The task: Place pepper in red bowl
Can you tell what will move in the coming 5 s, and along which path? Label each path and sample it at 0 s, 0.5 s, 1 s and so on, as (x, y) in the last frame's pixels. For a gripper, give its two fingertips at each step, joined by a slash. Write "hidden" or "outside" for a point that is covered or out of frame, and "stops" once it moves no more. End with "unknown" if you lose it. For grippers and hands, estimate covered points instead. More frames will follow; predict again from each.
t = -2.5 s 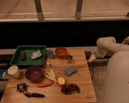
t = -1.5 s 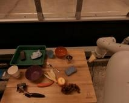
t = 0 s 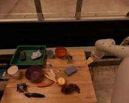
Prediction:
robot's right gripper: (87, 64)/(96, 58) (74, 68)/(81, 59) (70, 69)/(76, 59) (70, 69)/(76, 60) (61, 74)/(64, 62) (51, 79)/(52, 66) (51, 79)/(53, 66) (47, 85)/(47, 72) (44, 88)/(44, 75) (42, 91)/(41, 77) (40, 93)/(39, 81)

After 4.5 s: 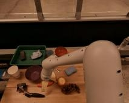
red chili pepper: (46, 85) (46, 85) (46, 86) (46, 85) (47, 82) (51, 73) (55, 60) (58, 51) (59, 50) (60, 49) (58, 46)
robot's right gripper: (42, 91)/(41, 77) (40, 93)/(39, 81) (40, 91)/(40, 85) (41, 87)/(41, 86) (42, 84)/(42, 83) (45, 75)/(45, 74) (50, 61)/(51, 60) (53, 50)/(54, 49) (54, 49)/(54, 49) (57, 49)/(57, 48) (53, 46)/(53, 45)

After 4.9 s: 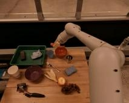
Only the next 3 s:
red chili pepper: (58, 46) (60, 46) (62, 48) (61, 48) (61, 49) (61, 50) (61, 51)
robot's right gripper: (54, 46)/(54, 45) (55, 46)/(55, 45) (58, 47)/(58, 47) (57, 50)/(57, 48) (56, 52)/(58, 45) stops

